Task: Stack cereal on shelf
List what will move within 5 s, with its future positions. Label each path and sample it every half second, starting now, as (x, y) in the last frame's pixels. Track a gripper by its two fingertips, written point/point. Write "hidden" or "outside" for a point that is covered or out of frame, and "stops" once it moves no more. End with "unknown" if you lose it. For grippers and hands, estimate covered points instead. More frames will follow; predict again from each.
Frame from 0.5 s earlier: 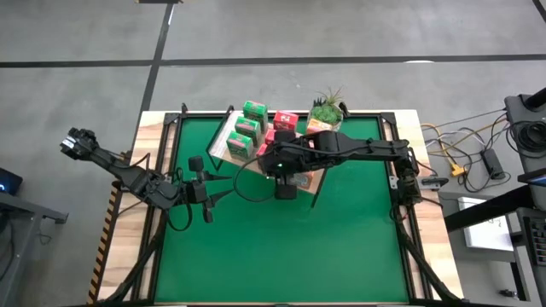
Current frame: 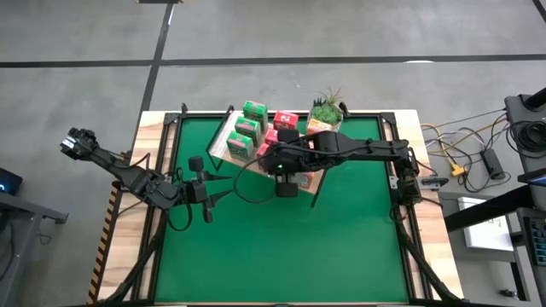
robot's left gripper: (231, 179)/(233, 189) (231, 179)/(233, 189) (231, 179)/(233, 189) (231, 179)/(233, 189) (227, 184)/(229, 194) (215, 192)/(215, 202) (215, 192)/(215, 203) (209, 185)/(209, 196) (204, 181)/(204, 191) (198, 173)/(199, 181) (205, 180)/(205, 187)
robot's right gripper: (274, 164)/(274, 164) (275, 164)/(275, 163) (272, 162)/(272, 161) (275, 139)/(275, 139) (278, 146)/(278, 146) (297, 166)/(297, 165) (326, 172)/(326, 172) (347, 172)/(347, 172) (359, 172)/(359, 172) (349, 180)/(349, 180) (345, 185)/(345, 185)

